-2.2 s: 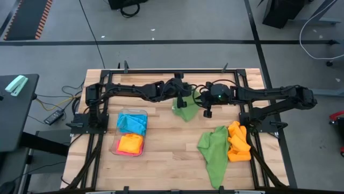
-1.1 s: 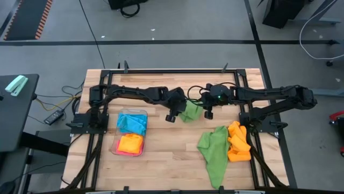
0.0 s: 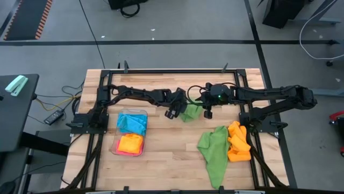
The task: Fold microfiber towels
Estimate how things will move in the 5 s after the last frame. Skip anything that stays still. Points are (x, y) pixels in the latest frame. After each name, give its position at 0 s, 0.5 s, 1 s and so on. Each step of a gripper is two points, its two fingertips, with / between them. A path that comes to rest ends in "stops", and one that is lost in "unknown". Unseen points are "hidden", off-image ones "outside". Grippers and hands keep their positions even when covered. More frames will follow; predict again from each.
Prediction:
green microfiber towel: (190, 110) (190, 109) (190, 109) (191, 111) (191, 111) (191, 112) (191, 113) (191, 113) (191, 113) (191, 118) (199, 126)
robot's left gripper: (182, 104)/(181, 106) (186, 97)/(186, 97) (186, 91)/(186, 92) (193, 98)/(193, 99) (194, 104)/(194, 105) (194, 107)/(194, 108) (195, 110)/(195, 110) (195, 109)/(194, 109) (195, 108)/(194, 109) (188, 108)/(187, 110) (186, 122)/(185, 124)
robot's right gripper: (195, 104)/(195, 100) (195, 105)/(195, 102) (196, 102)/(196, 98) (195, 101)/(196, 97) (197, 104)/(198, 98) (200, 109)/(200, 103) (198, 114)/(198, 108) (196, 116)/(195, 110) (195, 111)/(195, 110) (202, 118)/(202, 118) (211, 138)/(211, 138)

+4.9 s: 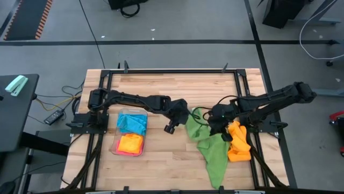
green microfiber towel: (198, 126) (202, 129) (202, 130) (202, 130) (202, 130) (202, 129) (199, 123) (194, 108) (191, 101) (188, 103) (189, 99)
robot's left gripper: (184, 121)/(183, 123) (195, 119)/(193, 124) (193, 117)/(192, 122) (192, 119)/(191, 123) (193, 117)/(192, 121) (193, 120)/(193, 120) (190, 109)/(190, 109) (183, 94)/(183, 94) (175, 75)/(175, 75) (176, 83)/(176, 83) (175, 104)/(175, 104)
robot's right gripper: (210, 136)/(210, 135) (214, 143)/(214, 143) (215, 144)/(214, 143) (214, 143)/(214, 143) (214, 143)/(214, 142) (213, 142)/(213, 142) (211, 131)/(211, 131) (209, 111)/(209, 111) (212, 99)/(212, 99) (210, 100)/(210, 100) (210, 111)/(210, 110)

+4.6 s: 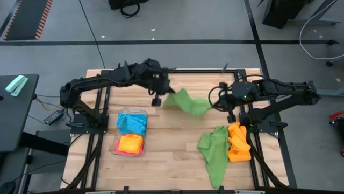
green microfiber towel: (188, 103) (189, 98) (189, 91) (189, 103) (190, 109) (191, 113) (190, 113) (189, 114) (186, 116) (183, 119) (181, 121)
robot's left gripper: (175, 92)/(175, 92) (176, 95)/(176, 95) (177, 81)/(177, 81) (174, 114)/(174, 114) (175, 123)/(175, 124) (170, 129)/(170, 130) (172, 127)/(170, 132) (174, 123)/(173, 126) (179, 125)/(179, 125) (169, 133)/(169, 133) (167, 140)/(166, 140)
robot's right gripper: (211, 108)/(211, 108) (209, 102)/(209, 101) (207, 86)/(207, 86) (208, 114)/(208, 114) (212, 122)/(212, 121) (218, 132)/(218, 129) (217, 122)/(216, 119) (212, 120)/(212, 117) (203, 112)/(203, 109) (197, 106)/(198, 104) (199, 103)/(200, 101)

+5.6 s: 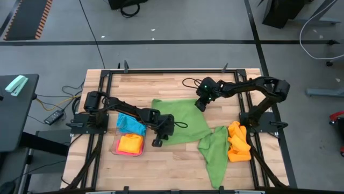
robot's left gripper: (167, 140)/(167, 140) (168, 139)/(167, 140) (169, 139)/(168, 140) (173, 139)/(173, 139) stops
robot's right gripper: (195, 105)/(196, 103) (197, 100)/(198, 99) (198, 101)/(200, 99) (194, 104)/(196, 102) (192, 105)/(193, 102) (195, 105)/(197, 102) (195, 107)/(195, 106) (194, 103)/(195, 102) (197, 119)/(197, 117) (196, 103)/(198, 99) (192, 101)/(195, 99)

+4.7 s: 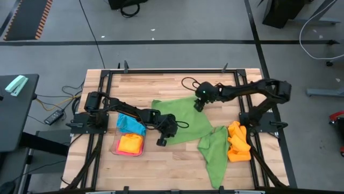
robot's left gripper: (174, 137)/(174, 137) (174, 137)/(174, 137) (173, 136)/(173, 137) (172, 136)/(172, 136) (173, 135)/(172, 136) (172, 136)/(172, 137) (171, 135)/(170, 139) (171, 135)/(170, 139) (172, 137)/(171, 141) (178, 128)/(176, 134) (177, 130)/(176, 135)
robot's right gripper: (195, 102)/(198, 97) (192, 102)/(192, 101) (191, 105)/(191, 105) (195, 109)/(195, 109) (195, 110)/(195, 110) (206, 113)/(207, 109) (203, 124)/(202, 118) (207, 136)/(206, 130) (209, 130)/(209, 129) (208, 129)/(208, 129) (207, 127)/(207, 127)

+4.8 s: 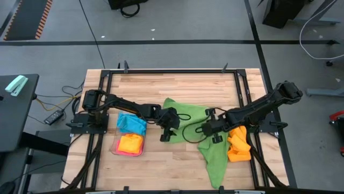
green microfiber towel: (188, 122) (188, 122) (188, 122) (187, 122) (187, 122) (187, 122) (187, 121) (186, 115) (188, 110) (191, 95) (191, 71)
robot's left gripper: (178, 129)/(176, 135) (176, 130)/(175, 136) (179, 133)/(178, 138) (176, 136)/(175, 139) (176, 136)/(175, 138) (171, 141)/(171, 142) (168, 126)/(168, 126) (170, 109)/(170, 110) (168, 111)/(168, 111) (172, 76)/(172, 77) (171, 66)/(171, 66)
robot's right gripper: (206, 127)/(206, 127) (210, 130)/(210, 130) (209, 130)/(209, 130) (209, 130)/(209, 130) (209, 131)/(209, 131) (209, 132)/(209, 131) (210, 127)/(210, 126) (211, 115)/(211, 114) (215, 118)/(215, 118) (218, 78)/(218, 78) (218, 63)/(218, 62)

